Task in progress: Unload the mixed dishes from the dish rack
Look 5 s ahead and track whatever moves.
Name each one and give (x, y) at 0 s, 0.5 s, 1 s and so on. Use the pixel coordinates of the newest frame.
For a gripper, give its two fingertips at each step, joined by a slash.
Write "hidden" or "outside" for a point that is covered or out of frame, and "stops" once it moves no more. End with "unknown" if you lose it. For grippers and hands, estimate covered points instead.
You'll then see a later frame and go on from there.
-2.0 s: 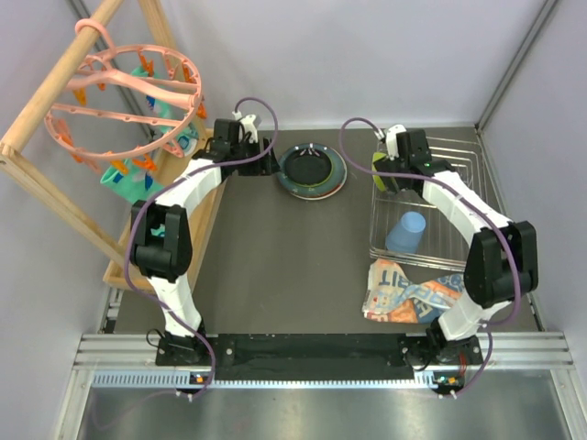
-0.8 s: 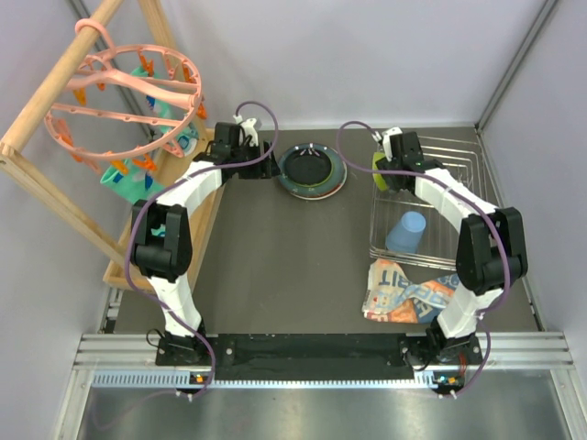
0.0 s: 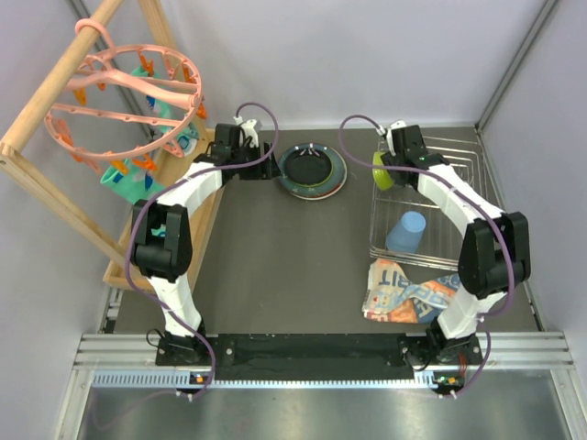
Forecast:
round white bowl: hidden hidden (375, 173) (363, 182) (361, 186) (361, 188) (359, 188) (357, 188) (332, 170) (308, 166) (296, 186)
robot's left gripper: (264, 175)/(282, 174) (278, 166)/(292, 168) (322, 161)/(334, 171) (337, 165)/(349, 176) (346, 172)/(352, 177) (352, 177)/(354, 179) (352, 179)/(353, 180) (349, 182)/(349, 182) (325, 165)/(325, 165) (288, 158)/(288, 158) (284, 181)/(284, 181)
robot's right gripper: (406, 179)/(424, 170) (408, 165)/(429, 155) (375, 187)/(391, 175) (364, 197)/(375, 184) (363, 201)/(374, 188) (364, 202)/(375, 190) (360, 206)/(372, 192) (358, 208)/(372, 191) (364, 198)/(384, 182) (372, 195)/(396, 178) (376, 194)/(401, 177)

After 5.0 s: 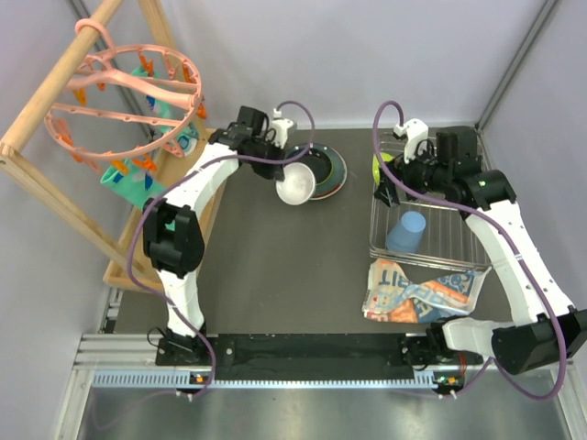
round white bowl: (295, 184) (314, 211) (320, 225) (318, 226) stops
robot's left gripper: (283, 179)/(283, 179) (310, 215)/(310, 215) (308, 217)/(308, 217) (306, 217)/(306, 217) (305, 216)/(305, 216) (302, 213)/(303, 215) (300, 209)/(305, 216) (286, 178)/(300, 189) (272, 176)/(288, 185) stops
robot's right gripper: (376, 194)/(401, 177) (376, 197)/(402, 180) (378, 197)/(405, 179) (379, 200)/(406, 182) (379, 201)/(406, 183) (379, 202)/(406, 183) (382, 200)/(410, 182) (401, 185)/(436, 171) (395, 171)/(427, 160) (381, 169)/(411, 158) (368, 172)/(397, 160)

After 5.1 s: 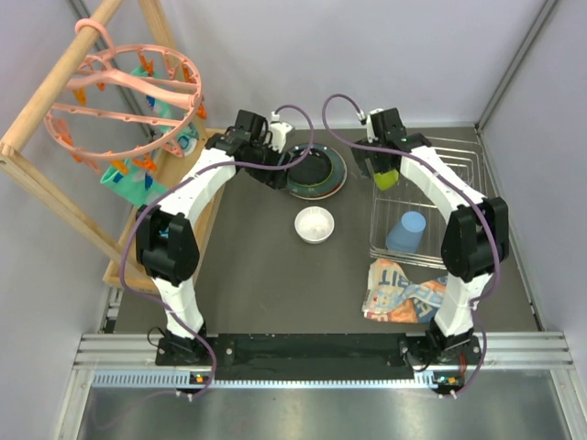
green and white square bowl: (385, 171) (385, 171) (386, 171) (390, 167) (392, 163) (368, 169) (351, 175) (348, 181) (347, 187) (321, 184) (312, 210)
robot's left gripper: (269, 177)/(286, 187) (267, 180)/(284, 189) (266, 180)/(283, 190) (267, 180)/(283, 189) (280, 175)/(295, 184) (317, 153)/(330, 166) (331, 151)/(345, 165) (341, 170)/(341, 170) (338, 176)/(338, 176) (309, 172)/(309, 172) (300, 203)/(300, 203)
robot's right gripper: (367, 173)/(396, 162) (371, 176)/(397, 165) (375, 174)/(393, 167) (379, 169)/(396, 162) (386, 162)/(404, 156) (365, 164)/(380, 155) (351, 182)/(362, 172) (351, 183)/(362, 174) (347, 196)/(363, 180) (355, 191)/(376, 173) (359, 195)/(381, 176)

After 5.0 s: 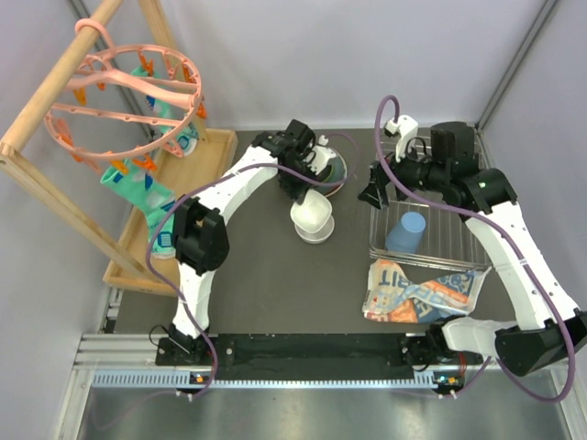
blue plastic cup: (405, 232) (405, 232) (405, 232) (405, 232) (405, 232) (405, 232) (405, 232) (406, 232) (407, 233) (408, 229) (407, 207)
robot's left gripper: (301, 203)/(301, 203) (302, 206)/(302, 206) (301, 211)/(301, 211) (302, 212)/(302, 212) (301, 210)/(305, 213) (298, 193)/(310, 206) (276, 168)/(296, 183) (276, 177)/(295, 191) (275, 178)/(295, 192) (276, 179)/(295, 193) (282, 178)/(301, 192)
robot's right gripper: (359, 195)/(382, 176) (360, 199)/(382, 179) (360, 201)/(383, 181) (362, 201)/(385, 181) (362, 202)/(385, 182) (377, 198)/(407, 181) (395, 216)/(426, 200) (401, 228)/(431, 213) (400, 230)/(424, 218) (402, 230)/(421, 221) (404, 202)/(425, 192)

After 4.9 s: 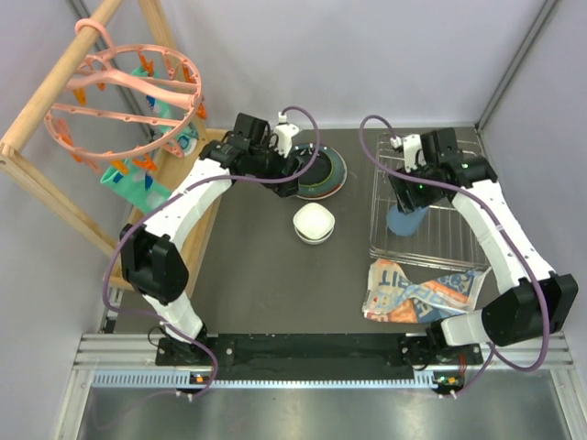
blue plastic cup: (408, 215) (400, 176) (378, 167) (374, 171) (373, 174) (347, 158) (294, 148) (261, 171) (263, 183) (269, 190) (271, 192)
robot's left gripper: (280, 178)/(298, 192) (311, 172)/(325, 182) (349, 168)/(356, 179) (359, 176)/(361, 182) (357, 186)/(357, 187) (336, 171)/(336, 171) (285, 154)/(285, 155) (255, 185)/(255, 186) (257, 198)/(258, 199) (262, 199)/(262, 200) (264, 202)/(264, 202)
robot's right gripper: (403, 208)/(424, 198) (402, 169)/(425, 158) (385, 164)/(404, 151) (381, 168)/(399, 155) (380, 179)/(399, 162) (382, 179)/(409, 159) (386, 180)/(415, 159) (385, 188)/(412, 168) (385, 192)/(412, 172) (385, 194)/(413, 173) (385, 199)/(412, 179)

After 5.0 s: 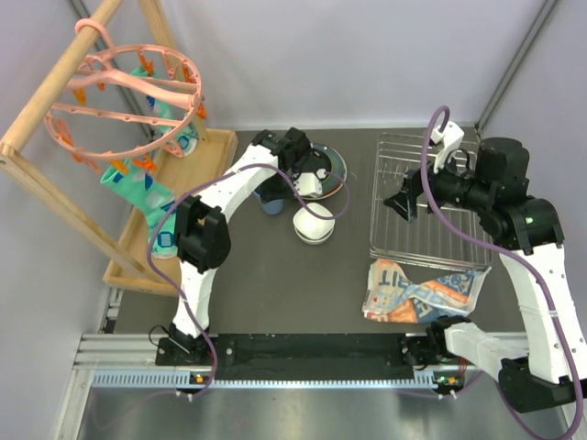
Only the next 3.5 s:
robot's left gripper: (264, 202)/(264, 202) (266, 202)/(266, 203) (268, 203)/(268, 204) (267, 205)/(267, 206) (266, 203)/(266, 209) (265, 199)/(265, 212) (266, 178)/(267, 199) (230, 134)/(252, 161)
robot's right gripper: (385, 199)/(412, 179) (386, 202)/(412, 181) (386, 201)/(413, 180) (386, 202)/(412, 181) (386, 201)/(413, 180) (386, 202)/(413, 181) (387, 202)/(413, 182) (403, 187)/(438, 173)

